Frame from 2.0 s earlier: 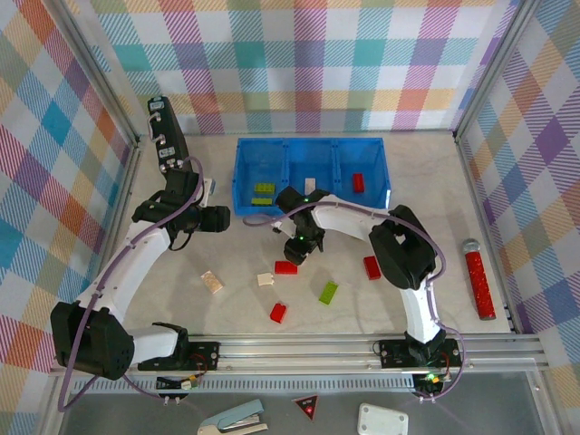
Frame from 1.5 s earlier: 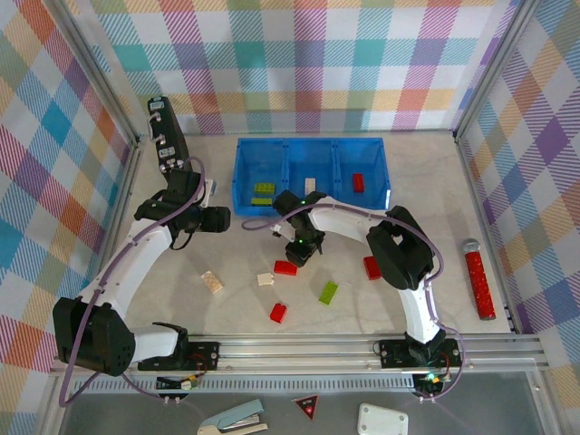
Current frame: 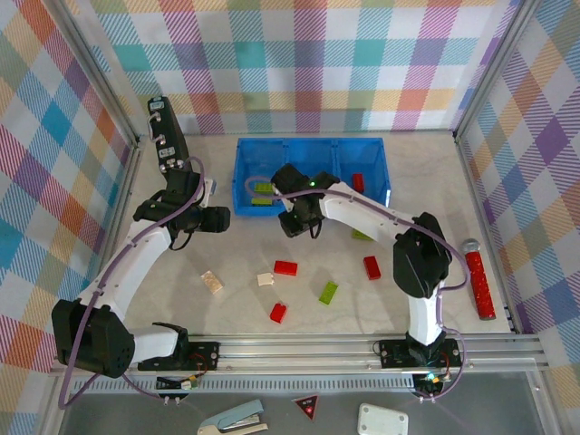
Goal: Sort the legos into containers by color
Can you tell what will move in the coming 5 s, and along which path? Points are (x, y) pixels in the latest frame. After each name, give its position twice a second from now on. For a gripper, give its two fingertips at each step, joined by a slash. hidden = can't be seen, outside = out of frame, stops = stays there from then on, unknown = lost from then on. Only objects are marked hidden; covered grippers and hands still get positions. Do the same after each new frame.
small cream lego brick: hidden (304, 197) (304, 195) hidden hidden hidden hidden hidden hidden (310, 167) (310, 167)
robot's right gripper: (292, 229)/(301, 225) (303, 203)/(312, 201) (302, 194)/(312, 193) (307, 180)/(316, 180) (307, 170)/(315, 171) (306, 168)/(315, 168) (303, 165)/(317, 165) (299, 159)/(315, 159) (322, 204)/(339, 203) (354, 242)/(372, 242) (366, 254)/(385, 254)

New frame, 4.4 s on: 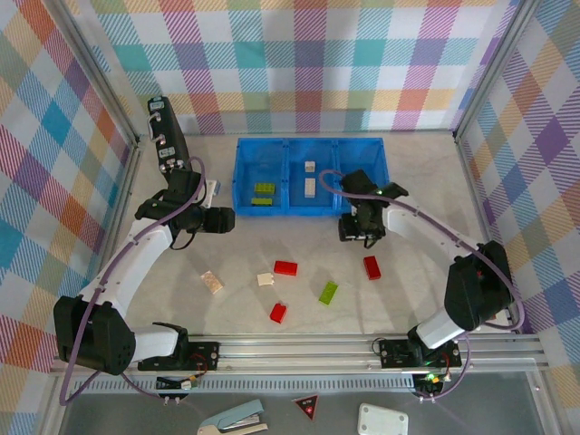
red lego brick: (372, 267) (372, 267) (372, 267) (371, 263) (366, 243) (359, 201) (351, 182) stops
robot's left gripper: (207, 218)/(229, 220) (206, 218)/(229, 220) (207, 219)/(230, 221) (207, 220)/(230, 221) (208, 220)/(230, 221) (207, 220)/(230, 221) (207, 219)/(229, 221) (207, 219)/(229, 221) (207, 220)/(230, 221) (213, 223)/(235, 224) (213, 232)/(236, 232)
robot's right gripper: (347, 235)/(365, 234) (366, 250)/(385, 251) (362, 261)/(382, 262) (365, 266)/(377, 266) (363, 249)/(373, 249) (355, 194)/(364, 195) (347, 177)/(355, 177) (344, 174)/(356, 175) (349, 173)/(363, 175) (349, 203)/(364, 205) (352, 227)/(367, 230)

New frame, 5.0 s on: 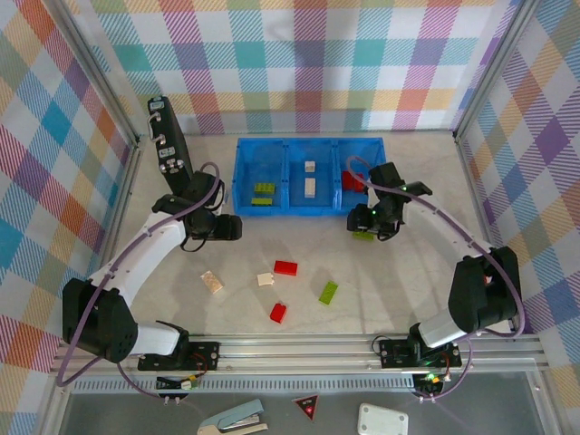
tan lego brick: (212, 282) (212, 282) (212, 282) (212, 282) (215, 275) (219, 266) (223, 257) (260, 233) (296, 208) hidden hidden
robot's left gripper: (212, 232)/(235, 232) (195, 267)/(218, 261) (194, 288)/(214, 280) (200, 284)/(218, 276) (204, 282)/(218, 277) (208, 282)/(219, 278) (220, 255)/(231, 252) (250, 227)/(260, 225) (299, 203)/(308, 202) (318, 185)/(327, 184) (319, 187)/(327, 186)
robot's right gripper: (352, 228)/(367, 230) (350, 235)/(364, 237) (349, 237)/(364, 238) (349, 237)/(364, 238) (349, 236)/(364, 238) (350, 237)/(365, 238) (352, 241)/(367, 242) (358, 247)/(374, 250) (362, 254)/(378, 257) stops

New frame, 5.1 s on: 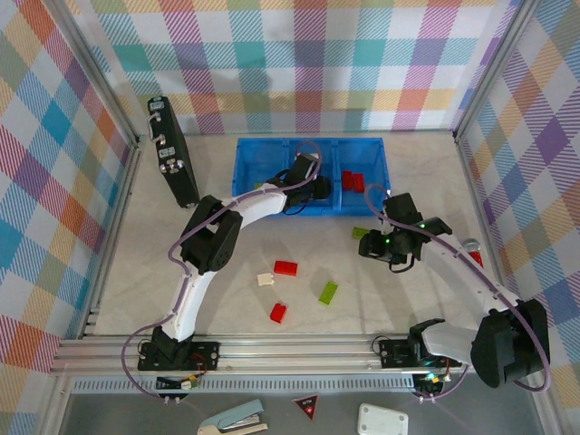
robot's left gripper: (319, 187)/(327, 186) (317, 182)/(329, 182) (315, 169)/(328, 168) (287, 175)/(301, 175) (221, 201)/(238, 201) (201, 213)/(218, 213) (199, 210)/(216, 210) (195, 208)/(211, 208) stops
robot's right gripper: (363, 251)/(377, 254) (364, 251)/(379, 255) (365, 251)/(379, 254) (360, 254)/(374, 258) (344, 262)/(358, 264) (332, 277)/(350, 275) (323, 287)/(344, 273) (321, 297)/(341, 276) (322, 305)/(339, 282) (323, 306)/(336, 286) (324, 304)/(335, 287)

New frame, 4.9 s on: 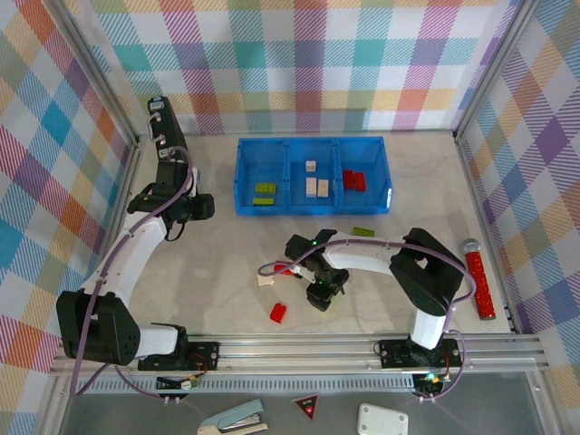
robot's right gripper: (324, 304)/(335, 287) (300, 280)/(313, 265) (252, 236)/(269, 226) (246, 203)/(264, 198) (246, 185)/(264, 182) (259, 168)/(277, 169) (260, 169)/(283, 170) (256, 166)/(281, 163) (272, 222)/(296, 217) (275, 249)/(303, 250) (273, 266)/(302, 269)

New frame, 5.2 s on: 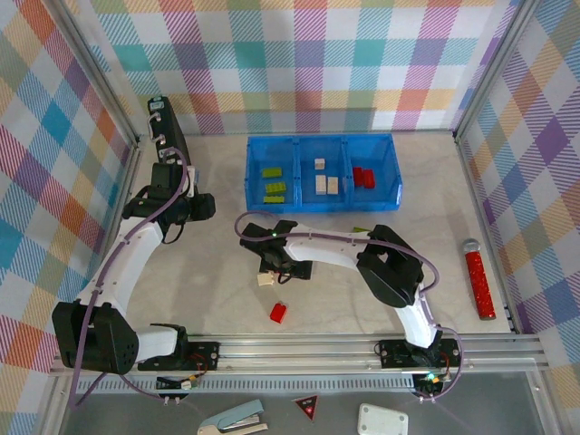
red lego brick: (285, 268) hidden hidden hidden (355, 219) (368, 186) (369, 183) (369, 187) stops
robot's right gripper: (274, 267)/(302, 271) (276, 267)/(297, 271) (282, 267)/(302, 269) (308, 251)/(329, 250) (347, 221)/(367, 221) (359, 186)/(378, 187) (362, 182)/(381, 184) (360, 188)/(378, 189) stops

